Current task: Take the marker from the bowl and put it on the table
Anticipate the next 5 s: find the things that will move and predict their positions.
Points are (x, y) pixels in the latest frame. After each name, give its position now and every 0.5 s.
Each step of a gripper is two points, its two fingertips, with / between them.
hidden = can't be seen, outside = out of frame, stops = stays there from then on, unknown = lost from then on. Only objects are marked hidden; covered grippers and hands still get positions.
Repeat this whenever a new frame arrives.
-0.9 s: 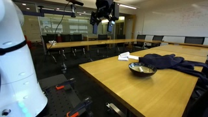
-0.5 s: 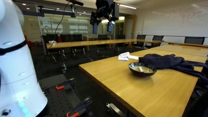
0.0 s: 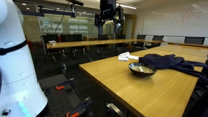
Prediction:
white marker with black cap: (141, 70) (141, 70) (141, 70) (141, 70) (141, 70) (140, 69) (131, 64) (121, 62) (110, 61) (113, 63) (114, 65)
gripper: (116, 33)/(101, 35) (133, 45)/(118, 47) (139, 58)/(127, 58) (146, 69)/(136, 69) (144, 72)/(141, 72) (142, 71)/(140, 71) (131, 63)/(128, 63) (110, 61)/(109, 60) (110, 62)/(109, 61) (113, 64)/(112, 62) (111, 58)/(109, 55)

